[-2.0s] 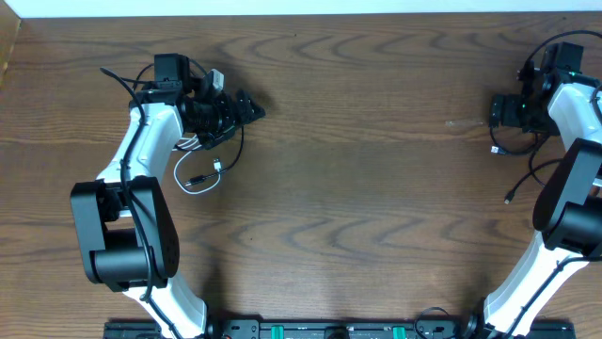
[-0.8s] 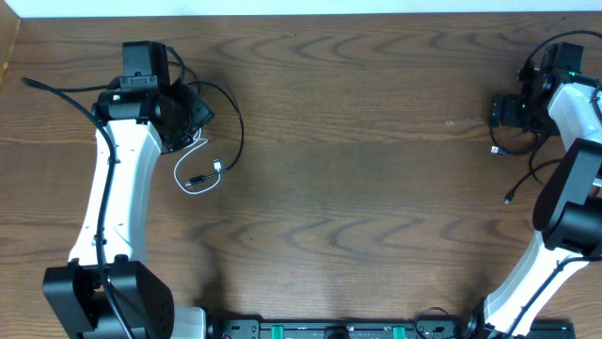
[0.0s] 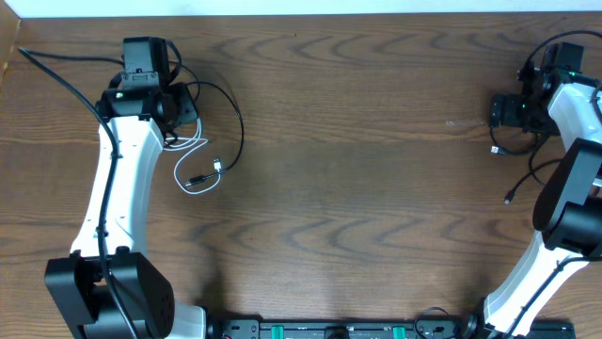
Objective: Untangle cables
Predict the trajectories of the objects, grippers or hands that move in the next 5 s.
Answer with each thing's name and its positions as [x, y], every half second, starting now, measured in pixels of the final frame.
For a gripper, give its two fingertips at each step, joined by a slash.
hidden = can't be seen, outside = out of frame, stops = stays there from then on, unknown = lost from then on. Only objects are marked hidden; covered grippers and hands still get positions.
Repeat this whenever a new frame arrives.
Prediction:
white USB cable: [191, 149] [191, 149] [202, 145] [212, 141] [219, 139] [225, 139] [229, 139] [230, 139] [231, 137] [232, 134] [233, 129]
short black USB cable: [201, 123] [201, 123] [191, 111] [181, 99] [186, 103] [202, 118] [216, 131] [220, 139] [222, 153] [228, 160] [238, 164]
robot's left gripper: [155, 114]/[183, 105] [164, 123]/[191, 120] [180, 106]/[181, 106] [152, 45]/[154, 45] [161, 41]/[162, 40] [189, 44]/[190, 42] [196, 63]/[197, 61] [203, 83]/[203, 81] [212, 130]/[213, 128] [198, 165]/[200, 164] [205, 170]/[207, 169]
robot's right gripper: [491, 119]/[535, 126] [491, 119]/[535, 126] [491, 119]/[535, 126] [491, 119]/[535, 126] [481, 109]/[522, 119] [399, 102]/[410, 106] [331, 129]/[336, 112] [269, 162]/[267, 131] [266, 140]/[279, 112] [275, 127]/[298, 107] [253, 128]/[283, 114]

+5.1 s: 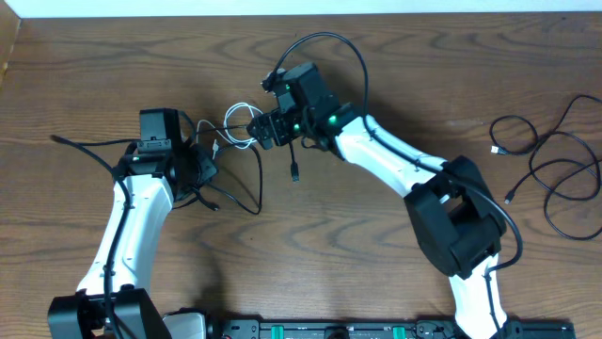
white USB cable: [233, 128] [233, 127] [237, 122] [255, 96] [274, 69] [312, 87] [380, 79] [476, 66] [514, 84] [513, 105] [513, 113]
robot's right gripper: [249, 130]/[279, 116] [241, 136]/[269, 121] [259, 116]/[259, 116] [279, 80]/[279, 80] [280, 30]/[280, 30] [315, 45]/[315, 45] [407, 32]/[407, 32] [505, 20]/[505, 20] [558, 42]/[558, 42] [533, 93]/[533, 93] [505, 109]/[531, 117]

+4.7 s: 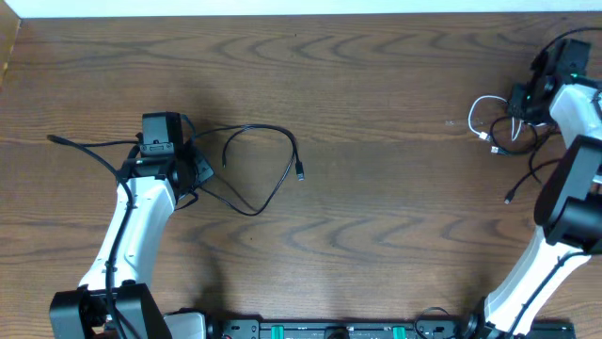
short black USB cable: [250, 162] [250, 162] [250, 162] [250, 162] [250, 161] [257, 155] [265, 152] [272, 154] [279, 156] [281, 157] [289, 129]
robot's left gripper: [193, 174]/[195, 173] [192, 175]/[196, 172] [193, 175]/[197, 172] [193, 175]/[197, 172] [193, 173]/[197, 171] [203, 168]/[207, 165] [229, 170]/[233, 168] [221, 178]/[246, 163] [203, 160]/[230, 144] [176, 177]/[214, 154] [174, 172]/[213, 149]
robot's right gripper: [520, 109]/[520, 109] [507, 99]/[542, 109] [512, 82]/[513, 82] [541, 112]/[541, 112] [496, 95]/[506, 100] [412, 90]/[425, 91] [315, 98]/[335, 90] [276, 130]/[297, 110] [291, 127]/[291, 126] [292, 128]/[292, 128] [292, 107]/[292, 107]

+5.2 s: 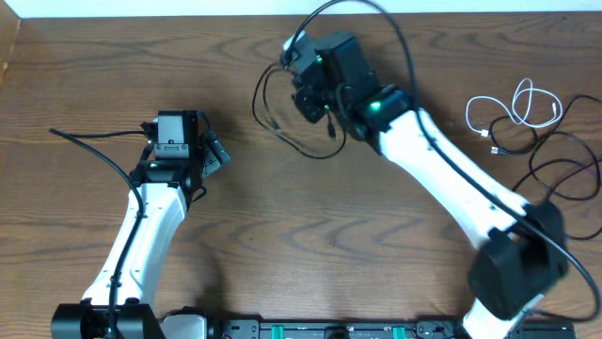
short black USB cable: [295, 109] [384, 93] [483, 119] [509, 139] [519, 143] stops
robot's left gripper: [174, 171]/[213, 148] [174, 171]/[213, 147] [174, 171]/[213, 147] [174, 171]/[213, 147] [174, 171]/[213, 147] [174, 171]/[213, 147] [174, 171]/[213, 147] [174, 171]/[213, 147] [174, 171]/[213, 147] [168, 163]/[208, 138] [150, 153]/[192, 125]
robot's right gripper: [297, 80]/[297, 80] [398, 53]/[398, 53] [510, 75]/[510, 75] [561, 126]/[561, 126] [558, 146]/[572, 151] [548, 106]/[596, 123] [534, 100]/[578, 117] stops

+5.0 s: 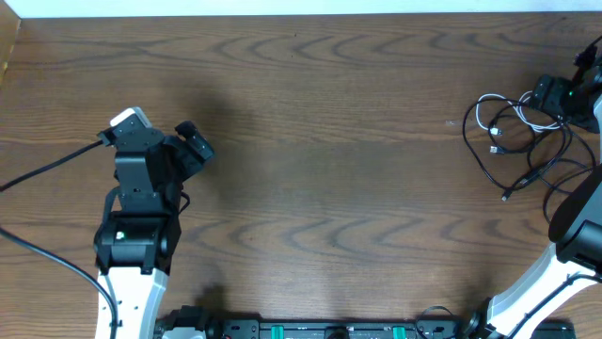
robot's left gripper: [150, 153]/[192, 125] [157, 167]/[198, 140] [171, 185]/[207, 166] [167, 199]/[207, 184] [168, 195]/[214, 186] stops
robot's right gripper: [532, 99]/[577, 117] [532, 99]/[577, 117] [532, 99]/[577, 117] [532, 99]/[577, 117] [532, 99]/[577, 117] [532, 99]/[577, 117] [532, 99]/[577, 117] [532, 99]/[577, 117] [538, 70]/[590, 86] [491, 51]/[569, 43] [493, 117]/[573, 108]

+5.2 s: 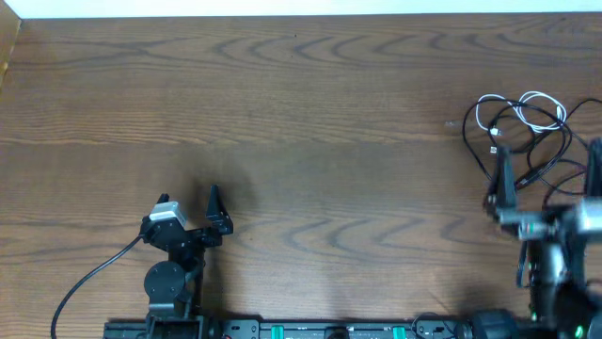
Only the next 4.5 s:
robot's right gripper: [500, 144]/[584, 136] [464, 180]/[533, 173] [443, 192]/[497, 184] [451, 190]/[506, 186] stops

